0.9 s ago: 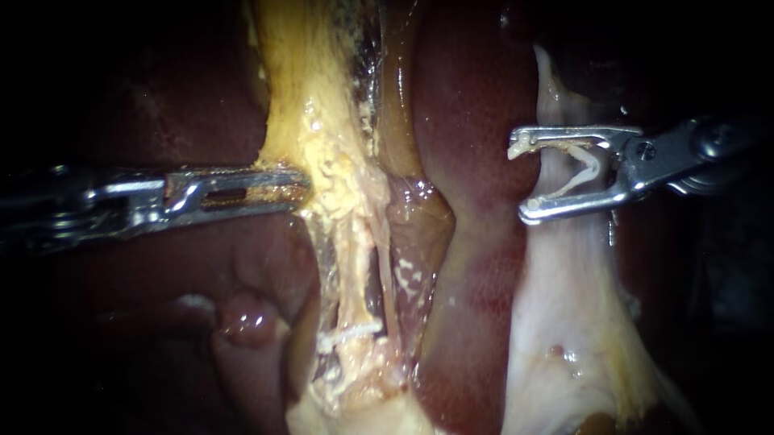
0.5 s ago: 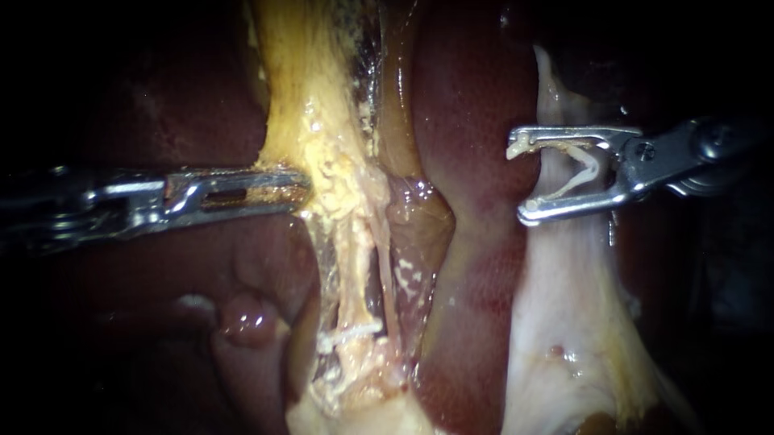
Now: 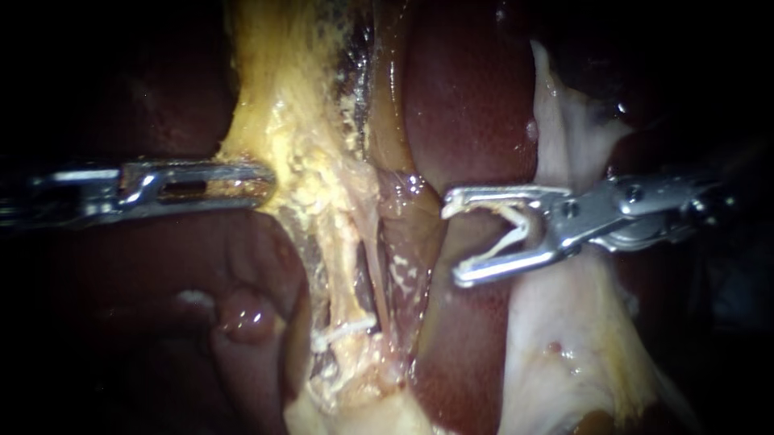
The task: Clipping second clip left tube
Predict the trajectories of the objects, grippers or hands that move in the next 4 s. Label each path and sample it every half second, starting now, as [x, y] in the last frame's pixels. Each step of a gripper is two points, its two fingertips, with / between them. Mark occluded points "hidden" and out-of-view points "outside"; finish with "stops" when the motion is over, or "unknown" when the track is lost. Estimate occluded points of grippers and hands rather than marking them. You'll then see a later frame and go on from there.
white surgical clip: [490, 236] [431, 271] [389, 296] [374, 304] [360, 312] [354, 319] [344, 327] [332, 330] [327, 326]
yellow gallbladder with duct: [312, 143] [302, 143] [296, 143] stops
left gripper: [277, 186]/[272, 193] [261, 188]/[256, 195] [252, 190]/[247, 197] [252, 192]/[247, 200] stops
right gripper: [447, 197]/[456, 279] [393, 239]/[400, 313] [356, 266]/[361, 336] [344, 273]/[346, 342] [334, 280]/[333, 348] [331, 287]/[325, 355] [324, 297]/[313, 364] [307, 313]/[300, 359] [295, 325]/[294, 342]

